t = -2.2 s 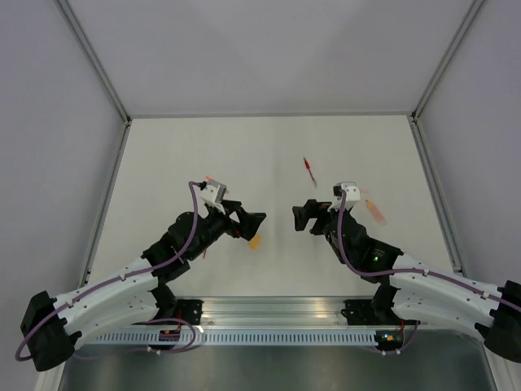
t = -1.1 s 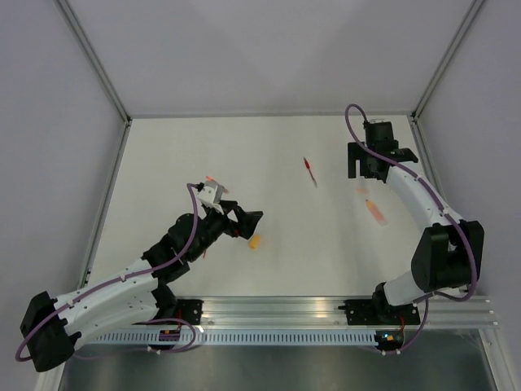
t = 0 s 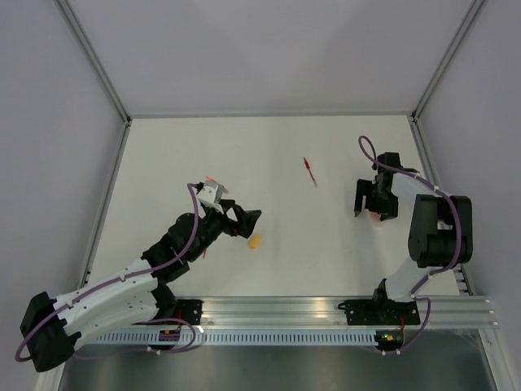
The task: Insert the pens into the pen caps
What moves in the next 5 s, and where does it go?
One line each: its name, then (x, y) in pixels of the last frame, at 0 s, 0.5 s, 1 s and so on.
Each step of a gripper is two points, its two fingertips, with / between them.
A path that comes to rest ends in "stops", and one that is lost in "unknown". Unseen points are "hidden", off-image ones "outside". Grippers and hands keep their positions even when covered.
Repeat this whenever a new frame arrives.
thick orange highlighter pen: (373, 213) (371, 213) (370, 213) hidden (280, 217) (268, 221) (266, 222) (266, 232) (265, 238) stops
robot's left gripper: (236, 200)/(259, 209) (236, 200)/(259, 209) (240, 202)/(262, 212) (244, 201)/(265, 208) (253, 206)/(270, 211) (260, 212)/(272, 216) (272, 218)/(272, 218) (276, 232)/(276, 233) (274, 243)/(274, 244) (272, 240)/(271, 252) (272, 240)/(271, 251)
robot's right gripper: (357, 215)/(380, 220) (363, 219)/(379, 223) (367, 220)/(372, 221) (312, 220)/(316, 219) (276, 231)/(281, 229) (267, 234)/(271, 232) (262, 231)/(266, 229) (266, 251)/(272, 241) (258, 262)/(260, 256) (260, 257)/(260, 257) (258, 257)/(258, 257)

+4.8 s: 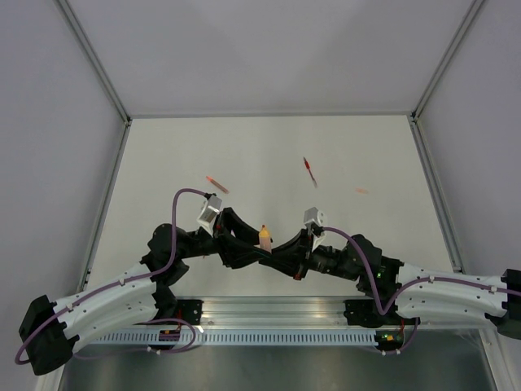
thick orange highlighter pen: (265, 242) (261, 240) (262, 241) (262, 242) (264, 244) (265, 246) (266, 246) (265, 241) (258, 227) (250, 214) (219, 206)
robot's left gripper: (272, 240)/(271, 252) (274, 242)/(273, 249) (274, 244)/(273, 246) (274, 246)/(274, 248) (276, 253)/(276, 255) (276, 253)/(275, 255) (277, 252)/(276, 257) (277, 254)/(277, 256) (276, 241)/(276, 243) (263, 219)/(264, 221) (228, 207)/(229, 208)
robot's right gripper: (260, 257)/(260, 257) (257, 256)/(257, 256) (256, 261)/(260, 250) (278, 256)/(283, 238) (259, 239)/(265, 228) (260, 235)/(260, 235) (265, 233)/(265, 233) (264, 231)/(264, 231) (276, 215)/(296, 200) (333, 142)/(364, 145) (294, 178)/(309, 177)

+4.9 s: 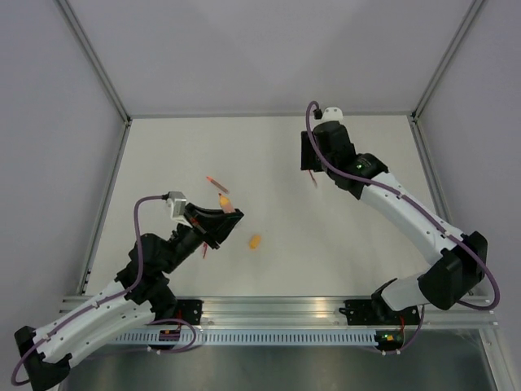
thick orange highlighter pen: (228, 207) (194, 204) (185, 206) (183, 207) (182, 207) (181, 207) (223, 208) (257, 221) (264, 225) stops
orange highlighter cap: (255, 241) (255, 241) (255, 241) (255, 241) (254, 241) (253, 240) hidden (274, 174) (267, 187) (264, 194) (266, 192)
robot's left gripper: (241, 210)/(242, 211) (206, 202)/(207, 202) (197, 202)/(199, 202) (195, 203)/(197, 203) (193, 203)/(194, 203) (193, 203)/(194, 203) (227, 206)/(229, 206) (272, 231)/(273, 232) stops
robot's right gripper: (304, 157)/(323, 155) (262, 209)/(278, 213) (253, 220)/(268, 225) (252, 231)/(265, 236) (250, 238)/(260, 242) (252, 237)/(257, 239) (269, 218)/(275, 218) (277, 164)/(283, 163) (262, 187)/(268, 184) stops

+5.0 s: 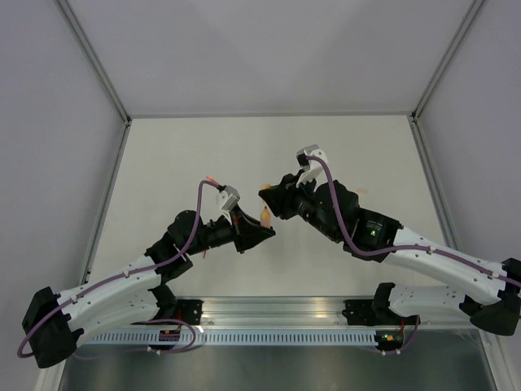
thick orange highlighter pen: (265, 222) (265, 222) (262, 223) (259, 224) (259, 227) (262, 232) (264, 237) (266, 243) (263, 248) (265, 250) (268, 249)
orange highlighter cap: (266, 192) (265, 204) (263, 207) (261, 210) (260, 213) (262, 219) (264, 226) (267, 230) (262, 237) (265, 239) (269, 238)
robot's left gripper: (274, 228)/(275, 230) (273, 229)/(274, 231) (272, 232)/(273, 233) (268, 232)/(269, 233) (265, 225)/(266, 226) (268, 226)/(269, 228) (276, 246)/(275, 248) (277, 252)/(277, 254) (275, 255)/(275, 257) (273, 261)/(272, 264) (277, 258)/(277, 260)
robot's right gripper: (262, 191)/(268, 188) (260, 203)/(265, 201) (260, 207)/(266, 205) (258, 209)/(264, 208) (249, 217)/(263, 212) (259, 220)/(280, 207) (269, 234)/(284, 211) (254, 231)/(267, 212) (254, 228)/(255, 227) (256, 237)/(258, 234) (261, 234)/(263, 231)

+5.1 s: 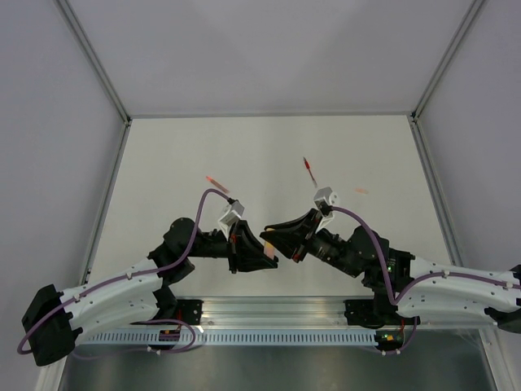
thick orange highlighter pen: (269, 248) (271, 248) (268, 253) (268, 248) (266, 238) (263, 230) (249, 217) (239, 215) (245, 224) (253, 230) (251, 230)
orange highlighter cap: (269, 237) (271, 236) (273, 239) (272, 233) (270, 225) (268, 221) (279, 225) (289, 234) (291, 238) hidden hidden
robot's left gripper: (278, 258)/(278, 260) (279, 257)/(279, 259) (278, 251)/(277, 253) (280, 247)/(279, 249) (277, 233)/(277, 235) (275, 229)/(275, 232) (256, 207)/(257, 208) (241, 205)/(242, 206) (256, 225)/(257, 226) (262, 227)/(262, 229) (261, 226)/(261, 228)
robot's right gripper: (261, 234)/(263, 231) (263, 234)/(265, 231) (264, 236)/(265, 234) (266, 229)/(268, 227) (263, 219)/(276, 203) (273, 237)/(287, 218) (289, 207)/(308, 200) (284, 202)/(297, 197) (284, 230)/(295, 225) (266, 253)/(270, 240) (247, 250)/(248, 242)

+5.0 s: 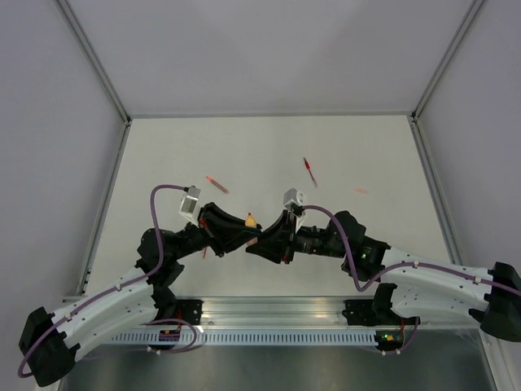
thick orange highlighter pen: (251, 230) (248, 234) (249, 232) (277, 214) (323, 184) (348, 182) (353, 185) (353, 185) (353, 185) (337, 189) (304, 205)
orange highlighter cap: hidden hidden hidden hidden (291, 238) (291, 238) (291, 238) (291, 239) (290, 240) (285, 240) (278, 213)
robot's left gripper: (261, 226)/(261, 228) (256, 231)/(255, 233) (258, 230)/(258, 232) (251, 214)/(257, 235) (258, 228)/(274, 232) (279, 232)/(289, 225) (281, 243)/(292, 233) (282, 245)/(293, 235) (287, 244)/(292, 239) (284, 242)/(288, 239) (270, 181)/(274, 179)
robot's right gripper: (246, 248)/(247, 243) (250, 247)/(250, 247) (244, 250)/(245, 244) (273, 216)/(274, 215) (318, 193)/(319, 192) (338, 191)/(340, 191) (341, 193)/(343, 193) (342, 194)/(344, 194) (342, 194)/(344, 194) (329, 198)/(331, 198) (286, 230)/(287, 228)

